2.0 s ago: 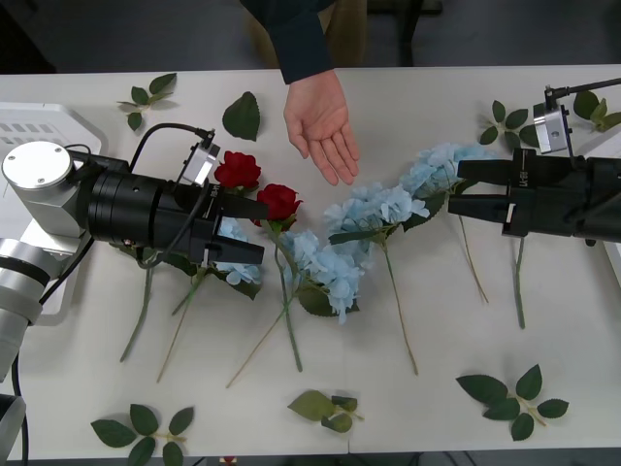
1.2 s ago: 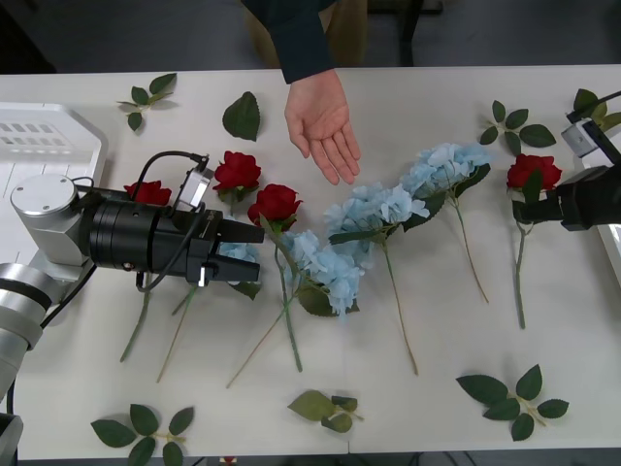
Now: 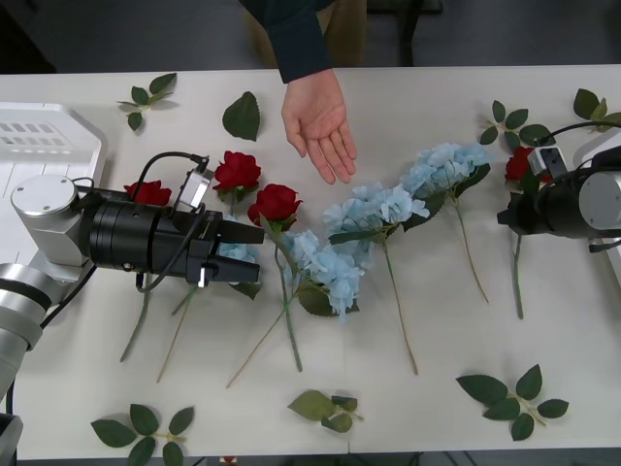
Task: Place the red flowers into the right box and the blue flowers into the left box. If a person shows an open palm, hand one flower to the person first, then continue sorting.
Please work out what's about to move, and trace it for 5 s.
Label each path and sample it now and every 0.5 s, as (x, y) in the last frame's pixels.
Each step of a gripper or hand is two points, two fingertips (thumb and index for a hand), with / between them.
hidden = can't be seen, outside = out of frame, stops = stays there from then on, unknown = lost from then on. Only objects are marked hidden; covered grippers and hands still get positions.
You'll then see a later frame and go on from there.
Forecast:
red rose: (526, 211) (519, 211) (514, 209) (508, 128) (474, 60) (406, 49) (398, 41) hidden hidden hidden hidden
human hand: (303, 156)/(332, 183) (304, 158)/(333, 185) (301, 158)/(330, 185) (299, 153)/(325, 186) (301, 153)/(310, 186) (387, 114)/(381, 160) (399, 113)/(398, 153) outside outside outside outside
robot's left gripper: (259, 271)/(264, 238) (259, 271)/(264, 238) (259, 271)/(264, 238) (258, 271)/(264, 238) (258, 271)/(264, 238) (258, 271)/(264, 238) (258, 271)/(264, 238) (258, 273)/(263, 240) (230, 216)/(213, 211) (115, 204)/(65, 212) (154, 245)/(104, 241)
robot's right gripper: (502, 217)/(539, 214) (497, 222)/(518, 220) (505, 222)/(505, 222) (547, 156)/(548, 156) (466, 45)/(466, 44) (391, 37)/(392, 37) (379, 40)/(403, 27) (389, 75)/(440, 47) (518, 181)/(559, 173) (473, 220)/(515, 213) (445, 211)/(488, 199)

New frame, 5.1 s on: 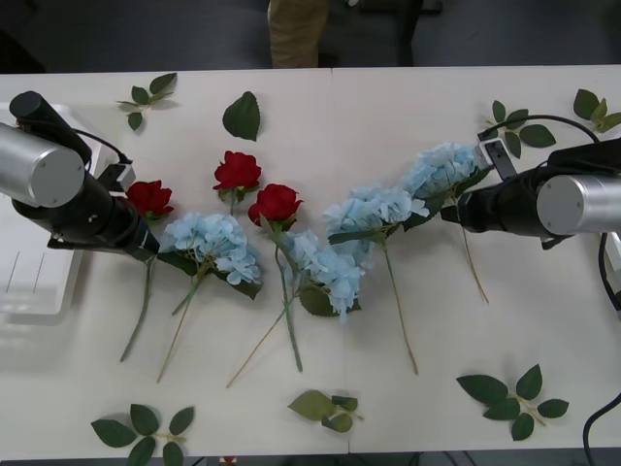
blue hydrangea: (450, 197) (450, 197) (439, 200) (439, 140) (411, 78) (419, 117) (447, 181) (455, 202) stops
red rose: (142, 243) (142, 243) (139, 241) (124, 239) (140, 180) (212, 103) (290, 81) (325, 79) (336, 80) (344, 84) (348, 85)
blue hydrangea: (376, 245) (376, 245) (372, 245) (366, 245) stops
human hand: outside outside outside outside outside outside outside outside outside (406, 105)/(367, 146) (395, 129)/(354, 166)
robot's left gripper: (154, 249)/(105, 244) (162, 260)/(116, 251) (157, 262)/(114, 254) (138, 258)/(136, 257) (146, 202)/(145, 202) (232, 113)/(231, 113) (337, 108)/(336, 108) (362, 104)/(361, 103) (370, 112)/(370, 111) (383, 112)/(382, 111) (385, 114)/(384, 113)
robot's right gripper: (445, 212)/(488, 200) (440, 224)/(474, 212) (443, 219)/(443, 219) (440, 164)/(440, 164) (416, 112)/(416, 112) (413, 134)/(414, 134) (478, 217)/(479, 217) (437, 221)/(457, 217) (473, 185)/(484, 181) (430, 205)/(435, 186) (358, 215)/(367, 194)

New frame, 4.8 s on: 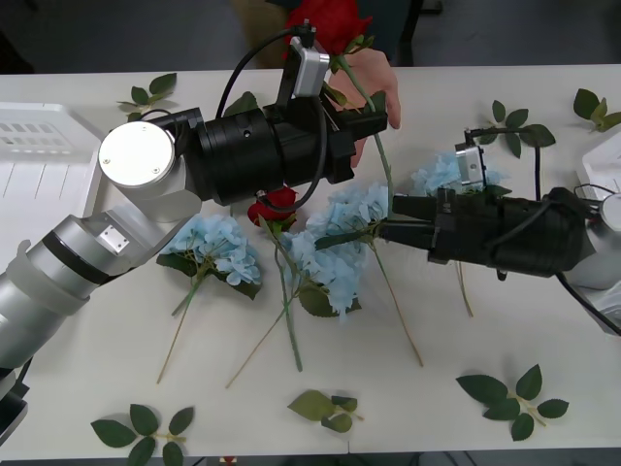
blue hydrangea: (456, 204) (456, 204) (456, 204) (456, 204) (456, 204) (456, 204) (453, 203) (461, 170) (490, 92) (502, 22) (466, 17)
human hand: (396, 128)/(354, 166) (395, 129)/(353, 166) (392, 131)/(350, 167) (391, 133)/(349, 168) (390, 134)/(348, 169) (390, 133)/(347, 168) (390, 131)/(347, 167) (389, 129)/(347, 166) (390, 125)/(351, 161) (401, 115)/(371, 152) (418, 96)/(401, 141)
robot's right gripper: (378, 224)/(386, 203) (353, 222)/(365, 198) (469, 236)/(482, 213) (485, 238)/(517, 229) (426, 220)/(463, 214) (432, 226)/(470, 219) (437, 226)/(454, 222) (439, 214)/(439, 214) (483, 127)/(484, 127) (483, 31)/(484, 30) (438, 10)/(439, 10)

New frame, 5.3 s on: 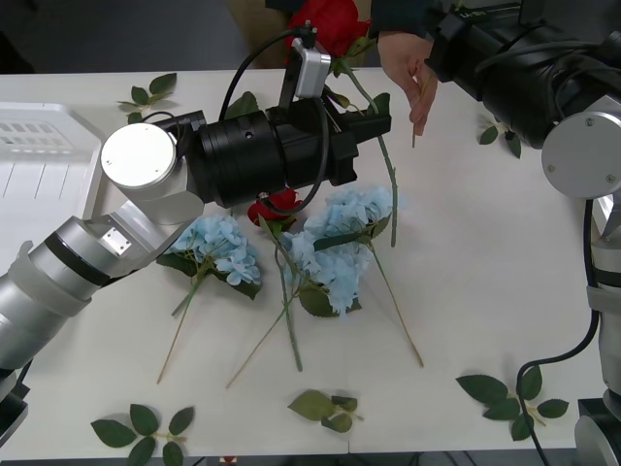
blue hydrangea: (443, 15) (420, 5) hidden hidden hidden hidden hidden hidden hidden hidden hidden
red rose: (351, 89) (351, 89) (351, 89) (351, 89) (351, 89) (352, 89) (389, 77) (425, 64) (514, 103) hidden hidden
human hand: (428, 85)/(419, 135) (411, 62)/(393, 112) outside outside outside outside outside outside outside (324, 55)/(357, 78) (293, 162)/(321, 191)
robot's left gripper: (388, 116)/(387, 116) (388, 116)/(388, 115) (388, 116)/(388, 116) (389, 117)/(388, 117) (389, 118)/(388, 117) (389, 118)/(389, 117) (397, 126)/(382, 109) (408, 140)/(373, 97) (404, 148)/(369, 106) (302, 230)/(277, 214) (202, 247)/(164, 242)
robot's right gripper: (430, 11)/(447, 9) (417, 19)/(466, 15) (502, 147)/(542, 134) (431, 212)/(448, 189) (379, 186)/(395, 165) (352, 176)/(353, 175) (354, 173)/(355, 173) (419, 144)/(420, 144) (586, 185)/(587, 184) outside outside

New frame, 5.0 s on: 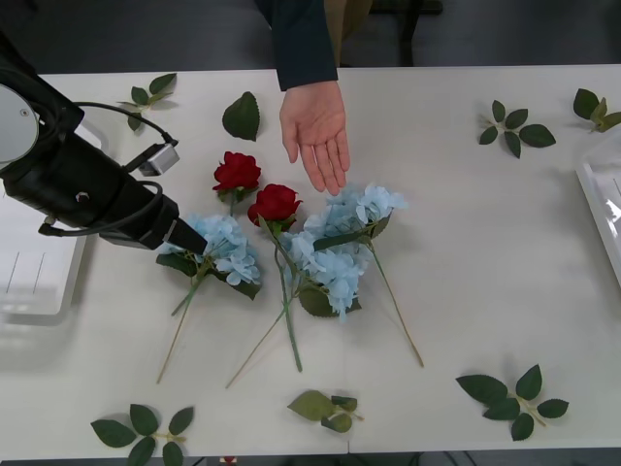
red rose: hidden (608, 114) (506, 56) (505, 19) (421, 15) (368, 15) stops
human hand: (293, 162)/(321, 191) (293, 169)/(321, 198) (292, 171)/(320, 199) (287, 171)/(315, 198) (289, 168)/(316, 195) (282, 161)/(310, 189) (292, 91)/(302, 126) (301, 21)/(295, 63) (341, 1)/(347, 11) (365, 2)/(376, 4) (367, 4)/(379, 7)
robot's left gripper: (202, 247)/(164, 242) (161, 267)/(112, 254) (157, 267)/(106, 250) (159, 266)/(108, 248) (160, 264)/(109, 246) stops
robot's right gripper: outside outside (520, 117)/(521, 117) (471, 56)/(473, 56) (393, 16)/(395, 16) (347, 31)/(348, 31) (348, 35)/(350, 35) (348, 35)/(350, 35) (348, 35)/(350, 35) (348, 36)/(350, 36) (339, 37)/(359, 34)

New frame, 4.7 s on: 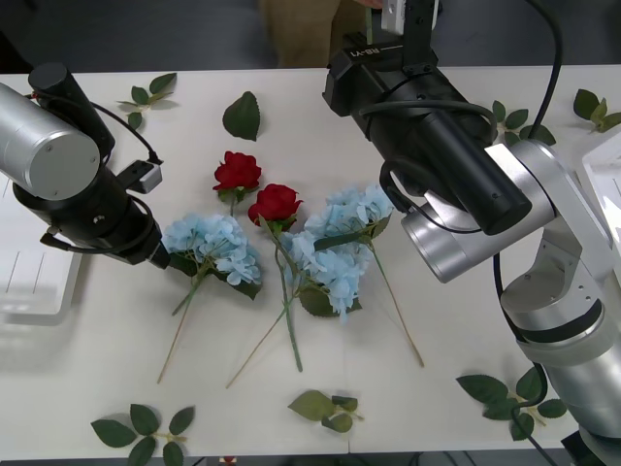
red rose: (369, 16) (368, 16) (343, 10) hidden hidden hidden hidden hidden hidden hidden hidden
blue hydrangea: (364, 245) (364, 245) (364, 245) (364, 245) (364, 245) (364, 245) (364, 245) (358, 239) (362, 194) (340, 115) (284, 83)
blue hydrangea: (207, 270) (207, 270) (207, 270) (207, 270) (207, 270) (207, 270) (207, 270) (207, 270) (206, 270) (197, 256) (186, 234)
robot's left gripper: (163, 262)/(112, 244) (163, 262)/(112, 243) (164, 261)/(113, 243) (164, 261)/(114, 243) (165, 261)/(114, 243) (180, 266)/(131, 250) (220, 301)/(177, 282) (210, 317)/(169, 294) (196, 313)/(183, 305) (190, 302)/(189, 302) (153, 243)/(153, 243)
robot's right gripper: (348, 36)/(350, 36) (326, 39)/(371, 33) (327, 63)/(391, 52) (441, 157)/(492, 150) (437, 254)/(475, 244) (389, 249)/(423, 237) (357, 272)/(392, 250) (361, 269)/(371, 263) (372, 214)/(372, 214) (345, 138)/(345, 138) (279, 124)/(279, 124)

